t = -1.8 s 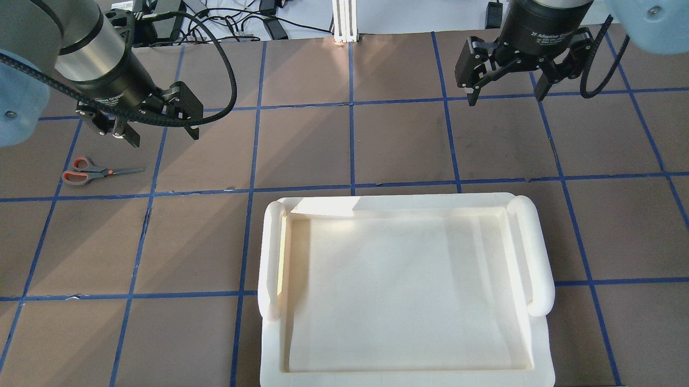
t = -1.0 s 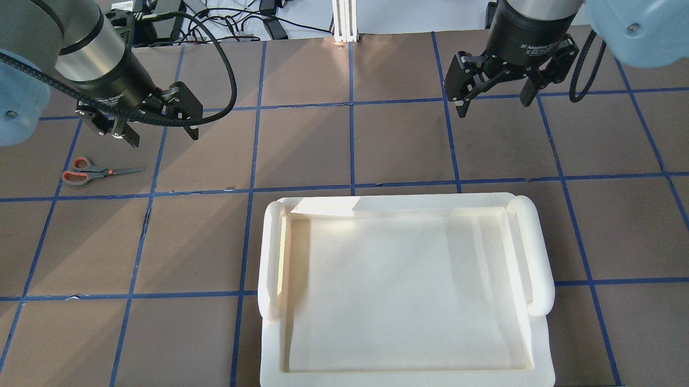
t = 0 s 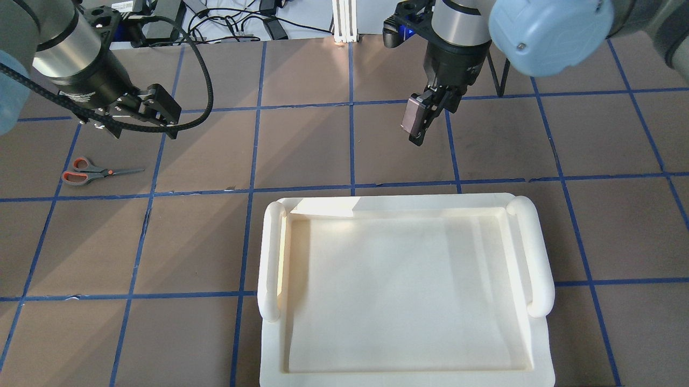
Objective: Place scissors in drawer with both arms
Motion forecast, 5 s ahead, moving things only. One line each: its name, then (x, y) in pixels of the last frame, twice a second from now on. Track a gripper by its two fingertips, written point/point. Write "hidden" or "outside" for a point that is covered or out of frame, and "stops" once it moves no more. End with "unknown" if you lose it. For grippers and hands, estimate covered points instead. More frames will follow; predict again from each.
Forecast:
orange-handled scissors: (97, 171) (97, 171) (97, 171) (97, 171) (97, 171) (97, 171) (97, 171) (97, 171) (97, 170) (96, 160) (92, 144)
robot's left gripper: (101, 132)/(148, 139) (73, 133)/(104, 154) (70, 135)/(87, 162) (74, 139)/(81, 170) (83, 148)/(83, 180) (96, 154)/(91, 185) (105, 161)/(100, 187) (110, 162)/(105, 187) (110, 169)/(107, 181) (108, 161)/(105, 173) (107, 143)/(103, 155)
robot's right gripper: (403, 134)/(428, 104) (400, 144)/(413, 112) (384, 172)/(389, 139) (380, 197)/(374, 163) (384, 209)/(376, 176) (387, 215)/(379, 182) (388, 217)/(381, 185) (388, 220)/(381, 188) (387, 220)/(380, 187) (383, 213)/(376, 180) (380, 208)/(373, 175)

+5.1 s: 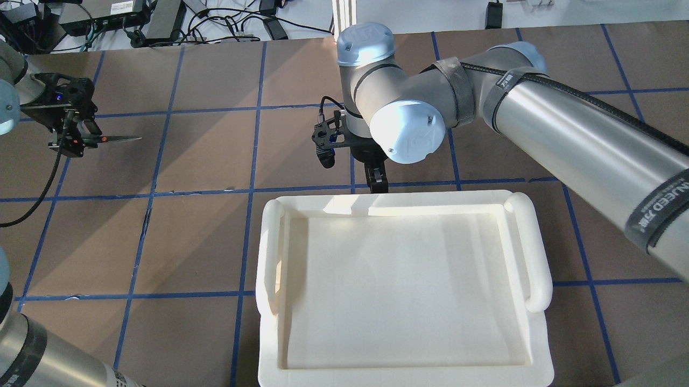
wooden drawer with white handle: hidden (383, 229) (384, 223) (384, 221) (384, 219) (382, 213) (381, 207) (380, 193) (379, 187) stops
robot's right gripper: (379, 207)/(372, 173) (374, 190)/(368, 157) (379, 179)/(373, 146) (377, 181)/(371, 149) (375, 180)/(369, 148) (373, 174)/(367, 142) (370, 165)/(365, 133) (370, 155)/(366, 123) (369, 149)/(365, 119) (369, 147)/(365, 117) (372, 145)/(369, 115)

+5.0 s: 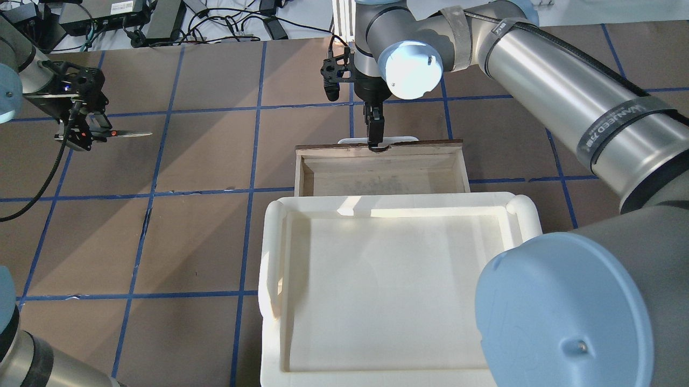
orange-handled scissors: (99, 133) (100, 133) (101, 133) (102, 133) (120, 127) (146, 118) (197, 113) (260, 120) (308, 138) (337, 160) (346, 179)
robot's left gripper: (114, 133)/(109, 146) (115, 133)/(110, 146) (116, 133)/(111, 147) (117, 133)/(112, 146) (123, 131)/(118, 144) (151, 120)/(146, 133) (207, 110)/(202, 125) (270, 116)/(267, 132) (319, 136)/(317, 152) (344, 159)/(343, 175) (353, 178)/(352, 194)
robot's right gripper: (372, 145)/(369, 115) (373, 144)/(370, 114) (373, 144)/(370, 114) (373, 139)/(370, 107) (390, 115)/(395, 78) (432, 90)/(453, 54) (445, 79)/(487, 51) (463, 76)/(521, 57) (467, 95)/(526, 78) (472, 99)/(533, 86) (474, 100)/(536, 88)

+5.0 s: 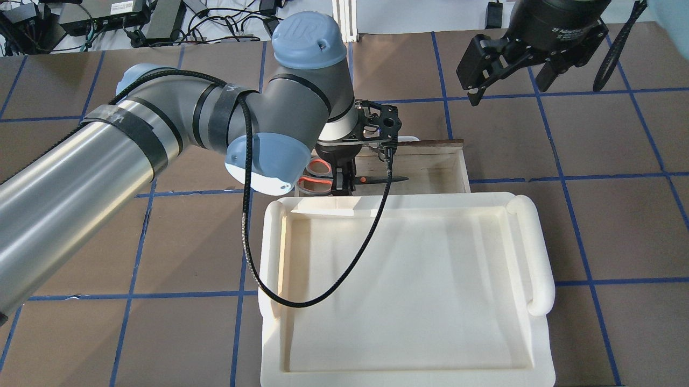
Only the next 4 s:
orange-handled scissors: (346, 178) (350, 183) (351, 185) (353, 192) stops
robot's left gripper: (352, 178)/(351, 194) (357, 184)/(357, 199) (358, 185)/(357, 201) (356, 172)/(359, 206) (334, 142)/(351, 180) (271, 112)/(311, 133) (188, 100)/(236, 101) (147, 112)/(197, 111) (139, 122)/(191, 119)

